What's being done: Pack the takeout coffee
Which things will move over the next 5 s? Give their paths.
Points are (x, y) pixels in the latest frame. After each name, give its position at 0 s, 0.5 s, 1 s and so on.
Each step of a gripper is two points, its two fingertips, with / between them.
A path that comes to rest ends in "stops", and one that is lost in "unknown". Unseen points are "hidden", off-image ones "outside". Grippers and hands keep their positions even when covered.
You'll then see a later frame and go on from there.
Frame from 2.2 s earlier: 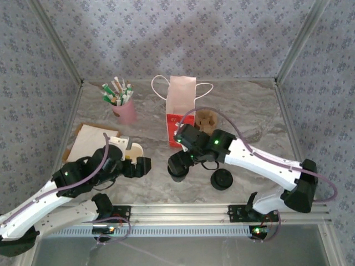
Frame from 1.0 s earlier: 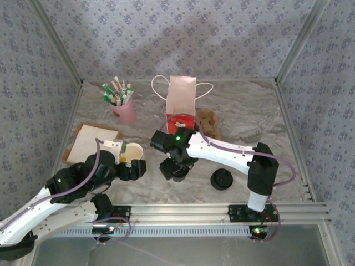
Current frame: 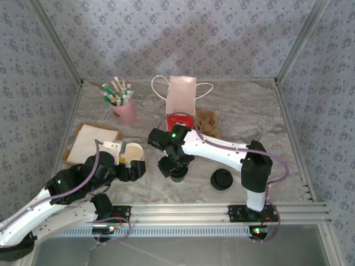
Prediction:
black lidded coffee cup: (178, 171) (177, 171) (183, 168) (190, 166) (198, 164) (206, 162) (209, 165) (210, 170) (224, 162) (243, 147) (249, 150)
red and white paper bag: (181, 112) (181, 112) (181, 112) (181, 113) (181, 113) (181, 113) (182, 129) (180, 140) (173, 141) stops
robot's left gripper: (126, 160)/(145, 163) (126, 160)/(145, 162) (126, 155)/(146, 157) (138, 127)/(155, 125) (161, 108)/(170, 108) (167, 107)/(167, 107) (173, 122)/(173, 122) (166, 136)/(166, 136) (157, 138)/(157, 138) (153, 139)/(159, 138) (150, 136)/(160, 135)
robot's right gripper: (169, 172)/(185, 162) (170, 171)/(184, 162) (174, 170)/(188, 161) (193, 163)/(207, 156) (203, 160)/(218, 155) (208, 163)/(223, 158) (213, 165)/(227, 160) (215, 172)/(227, 167) (222, 161)/(238, 160) (240, 144)/(254, 149) (248, 143)/(262, 151)

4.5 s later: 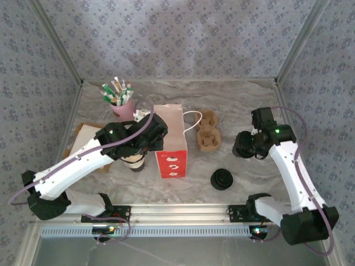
black lidded coffee cup: (243, 147) (249, 150) (252, 150) (253, 150) (253, 150) (253, 150) (253, 150) hidden hidden hidden hidden
robot's left gripper: (154, 139)/(159, 138) (150, 136)/(161, 135) (149, 136)/(162, 135) (150, 134)/(167, 133) (132, 125)/(155, 126) (123, 126)/(145, 125) (129, 120)/(150, 120) (131, 120)/(152, 120) stops
robot's right gripper: (239, 144)/(254, 149) (248, 143)/(262, 151) (247, 142)/(262, 150) (246, 135)/(265, 147) (228, 128)/(247, 132) (210, 127)/(225, 127) (203, 125)/(214, 124) (202, 128)/(212, 127) stops

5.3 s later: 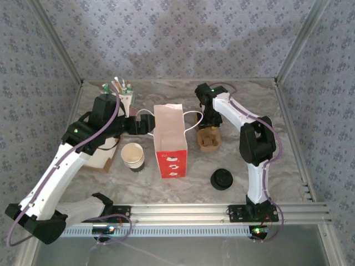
brown pulp cup carrier: (208, 130) (208, 130) (208, 130) (209, 127) (215, 122) (221, 111) (216, 105) (198, 110) (179, 114) (169, 118) (170, 122)
robot's left gripper: (132, 120)/(153, 120) (132, 120)/(153, 120) (133, 120)/(153, 120) (133, 120)/(153, 120) (133, 119)/(153, 119) (127, 117)/(147, 117) (123, 121)/(144, 121) (115, 111)/(136, 110) (120, 101)/(139, 97) (126, 107)/(142, 103) (127, 109)/(141, 105)
robot's right gripper: (203, 129)/(212, 128) (204, 129)/(211, 128) (205, 129)/(211, 128) (205, 128)/(211, 127) (211, 119)/(218, 119) (222, 109)/(230, 109) (214, 104)/(223, 103) (181, 108)/(189, 108) (167, 110)/(174, 110) (165, 118)/(172, 118) (169, 123)/(176, 123)

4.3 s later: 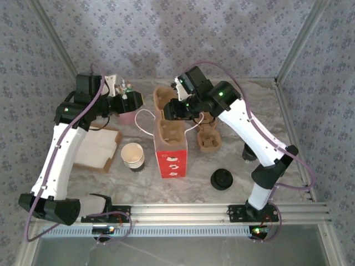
red and white paper bag: (170, 141) (171, 142) (173, 142) (174, 143) (176, 144) (177, 145) (178, 145) stops
brown pulp cup carrier: (169, 116) (170, 121) (171, 125) (173, 128) (175, 129) (176, 130) (177, 131) (178, 132) (179, 133) stops
robot's left gripper: (125, 104)/(141, 100) (126, 108)/(141, 105) (130, 111)/(141, 108) (135, 112)/(137, 111) (133, 115)/(137, 114) (134, 103)/(143, 100) (150, 108)/(157, 107) (151, 111)/(158, 110) stops
robot's right gripper: (166, 116)/(173, 116) (167, 121)/(174, 121) (168, 126)/(175, 126) (170, 128)/(176, 128) (171, 129)/(178, 130) (172, 130)/(179, 131) (173, 131)/(180, 131) (174, 133)/(181, 133) (175, 134)/(182, 134) stops

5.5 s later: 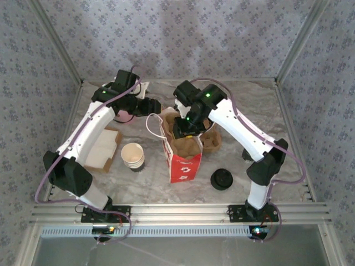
red and white paper bag: (181, 146) (184, 150) (185, 151) (185, 152) stops
brown pulp cup carrier: (181, 136) (181, 138) (182, 141) (183, 144) (183, 146) (183, 148) (183, 149) (183, 150) stops
robot's left gripper: (152, 112)/(160, 111) (148, 109)/(158, 108) (142, 115)/(152, 114) (140, 120)/(150, 119) (138, 121)/(148, 120) (137, 124)/(147, 123) stops
robot's right gripper: (178, 138)/(184, 137) (178, 140)/(184, 138) (179, 143)/(185, 141) (178, 147)/(185, 144) (179, 150)/(185, 147) (179, 152)/(185, 149) (179, 154)/(185, 151) (179, 157)/(185, 154) (180, 158)/(185, 155) stops

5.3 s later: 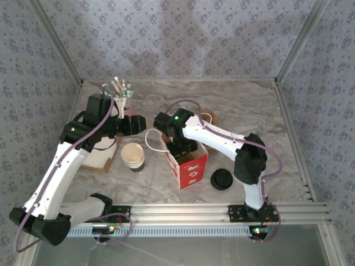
red and white paper bag: (185, 154) (184, 152) (184, 151) (184, 151) (184, 151) (184, 151) (183, 147) (181, 143) (180, 139) stops
brown pulp cup carrier: (183, 154) (182, 154) (182, 154) (182, 155) (182, 155) (182, 155) (181, 152) (180, 149) (180, 145) stops
robot's left gripper: (136, 125)/(146, 124) (136, 125)/(146, 123) (133, 125)/(143, 122) (130, 130)/(140, 128) (142, 140)/(152, 138) (150, 150)/(161, 151) (158, 146)/(168, 147) (153, 133)/(162, 132) (144, 135)/(157, 133) (135, 133)/(150, 133) (159, 118)/(176, 122)
robot's right gripper: (178, 159)/(189, 153) (175, 153)/(188, 147) (169, 141)/(185, 134) (169, 131)/(186, 125) (202, 143)/(217, 138) (210, 170)/(221, 165) (201, 167)/(209, 164) (194, 160)/(203, 157) (197, 160)/(210, 156) (215, 152)/(237, 150) (246, 136)/(269, 145)

